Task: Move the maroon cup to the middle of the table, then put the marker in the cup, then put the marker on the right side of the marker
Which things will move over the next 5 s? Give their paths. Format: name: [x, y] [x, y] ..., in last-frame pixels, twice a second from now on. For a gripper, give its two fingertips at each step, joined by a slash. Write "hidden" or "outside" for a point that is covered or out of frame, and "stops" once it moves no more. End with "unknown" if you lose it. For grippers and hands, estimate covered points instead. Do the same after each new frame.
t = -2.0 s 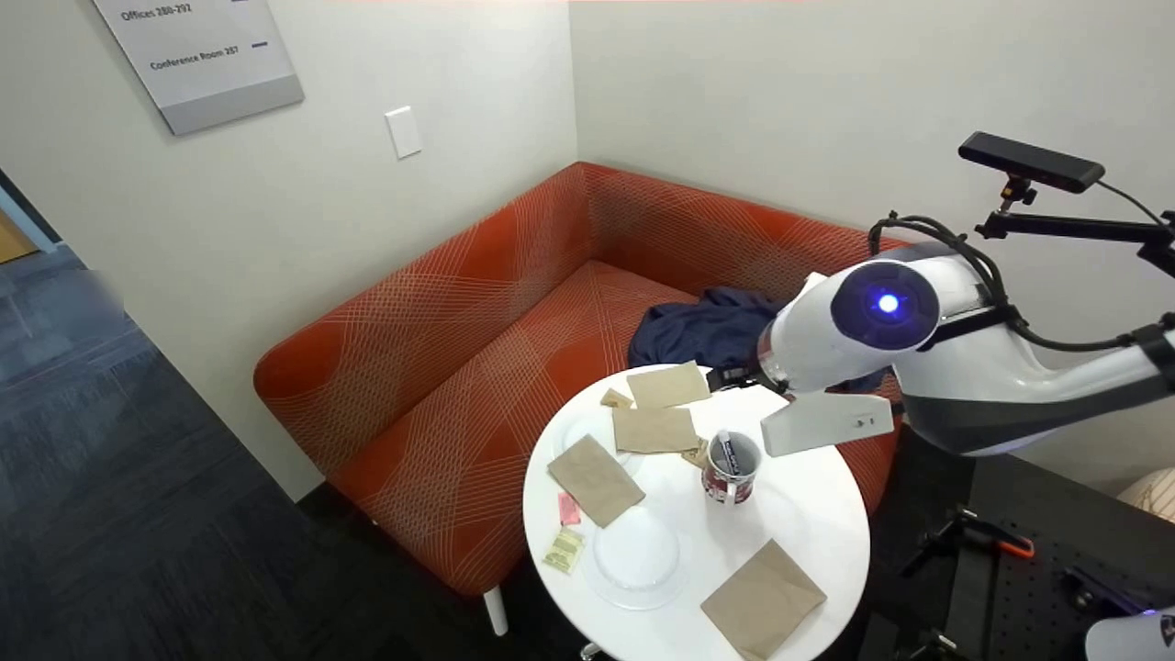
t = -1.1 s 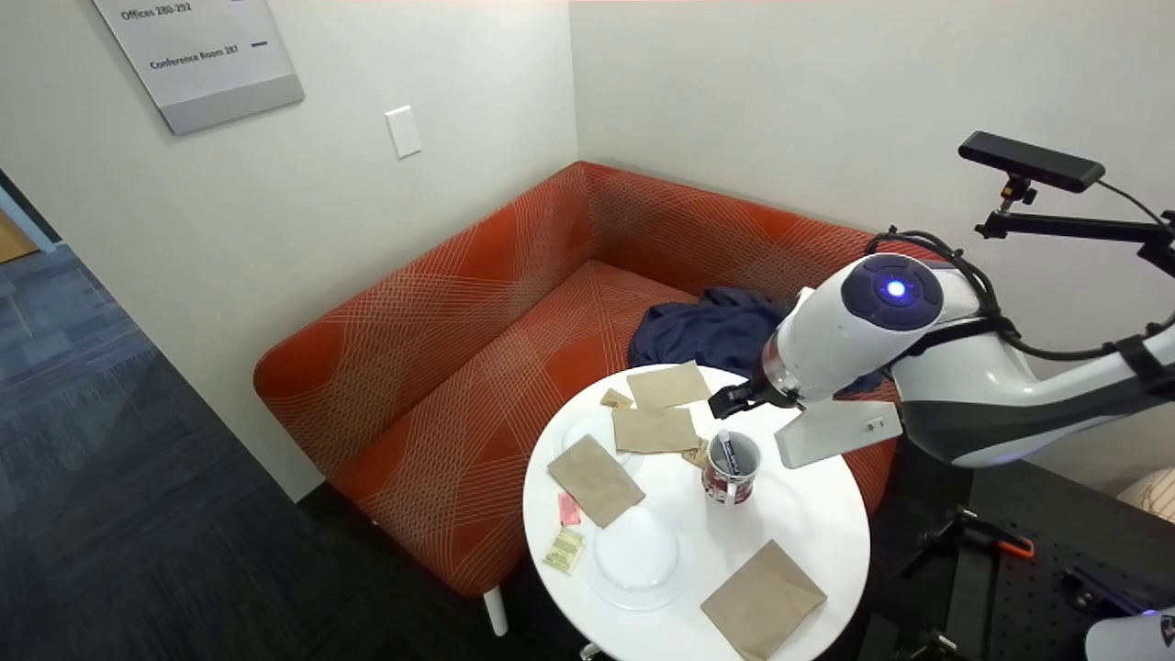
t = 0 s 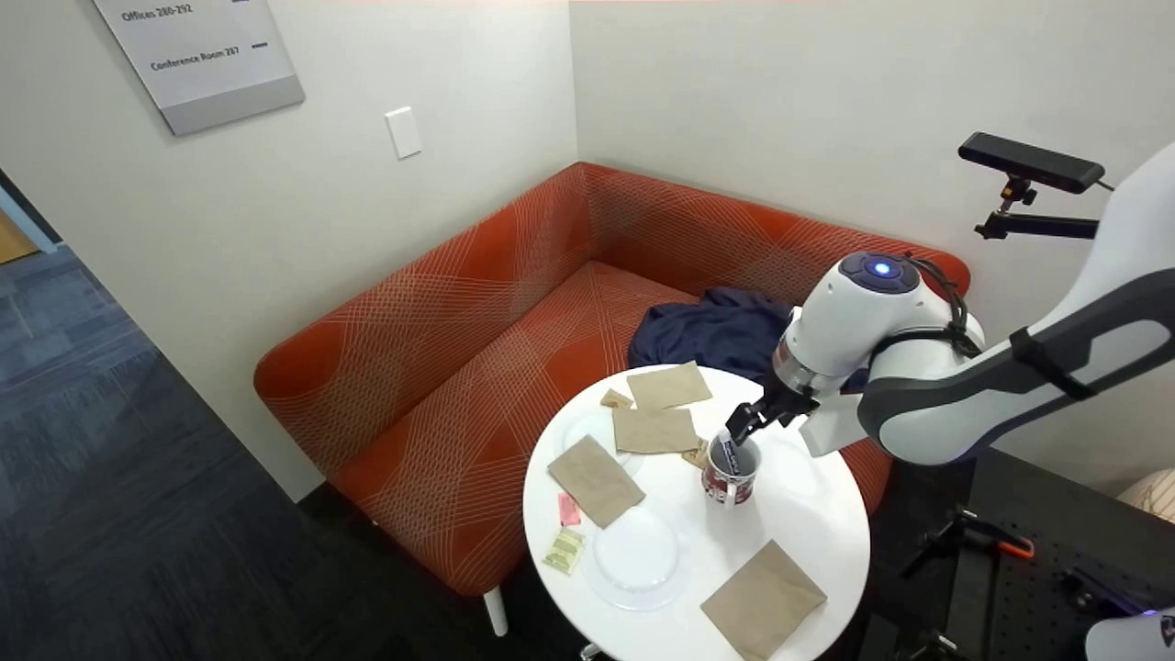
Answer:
dark blue marker: [729, 457] [729, 457] [729, 457] [729, 457] [729, 457] [729, 457] [729, 458] [729, 459] [735, 448] [750, 420] [765, 383]
gripper: [778, 420]/[737, 438] [768, 427]/[745, 438] [753, 430]/[732, 445] [743, 434]/[726, 449] [742, 438]/[727, 453] [740, 443]/[726, 456] [734, 445]/[723, 456] [732, 448]/[725, 454] [736, 437]/[730, 444] [752, 406]/[746, 413] [769, 363]/[762, 370]

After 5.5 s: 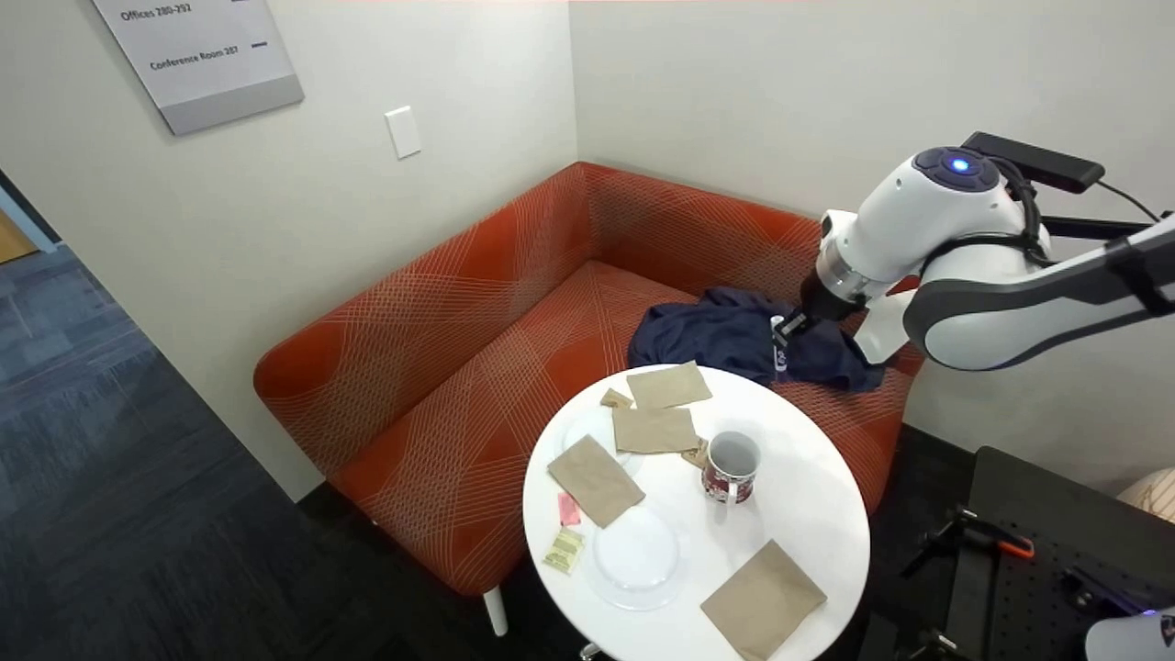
dark blue marker: [778, 349] [770, 352] [758, 358] [755, 377] [756, 406] [762, 415] [758, 417] [744, 431] stops
gripper: [785, 337]/[777, 343] [773, 339]/[767, 345] [763, 346]/[757, 352] [757, 363]/[752, 369] [754, 392]/[750, 398] [758, 399]/[755, 405] [754, 400]/[751, 407] [751, 386]/[739, 410] [745, 351]/[729, 382] [760, 332]/[743, 364] [787, 321]/[770, 354]

